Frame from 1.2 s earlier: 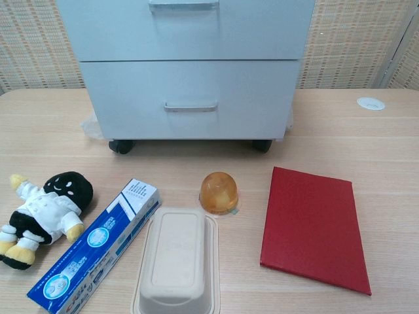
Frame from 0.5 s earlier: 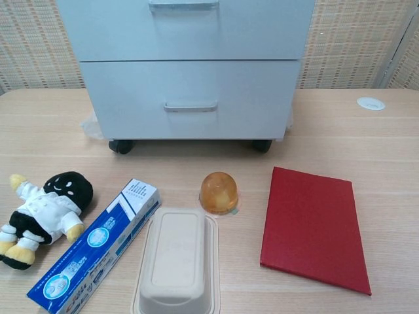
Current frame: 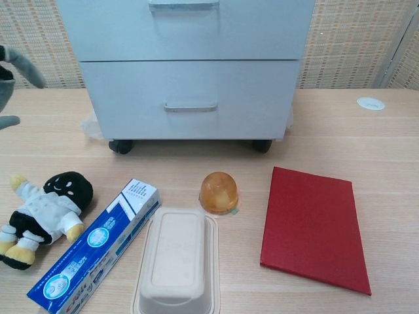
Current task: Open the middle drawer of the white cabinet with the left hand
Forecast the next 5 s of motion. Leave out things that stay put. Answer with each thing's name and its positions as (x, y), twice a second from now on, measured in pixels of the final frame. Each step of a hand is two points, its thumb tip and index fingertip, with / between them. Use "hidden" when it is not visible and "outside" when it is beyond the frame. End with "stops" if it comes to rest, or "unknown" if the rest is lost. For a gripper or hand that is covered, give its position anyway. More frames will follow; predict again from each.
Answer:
white cabinet drawer: (191, 99) (191, 99) (191, 99) (191, 99) (191, 99) (191, 100) (190, 103) (189, 108) (189, 112) (188, 115) (188, 118)
left robot hand: (19, 120)/(43, 87) (105, 94)/(137, 90) (140, 94)/(169, 97) (159, 99)/(183, 101) (167, 102)/(189, 104) (171, 106)/(190, 109) (173, 111)/(190, 114) (171, 120)/(190, 124) (166, 128)/(188, 132) (160, 132)/(183, 137) (155, 138)/(179, 143)

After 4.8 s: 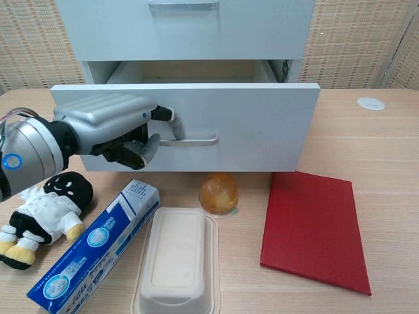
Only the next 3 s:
white cabinet drawer: (188, 116) (187, 120) (186, 125) (186, 130) stops
left robot hand: (157, 135)/(181, 140) (153, 142)/(177, 147) (149, 149)/(174, 156) (146, 156)/(173, 163) (134, 141)/(160, 155) (96, 99)/(103, 137) outside

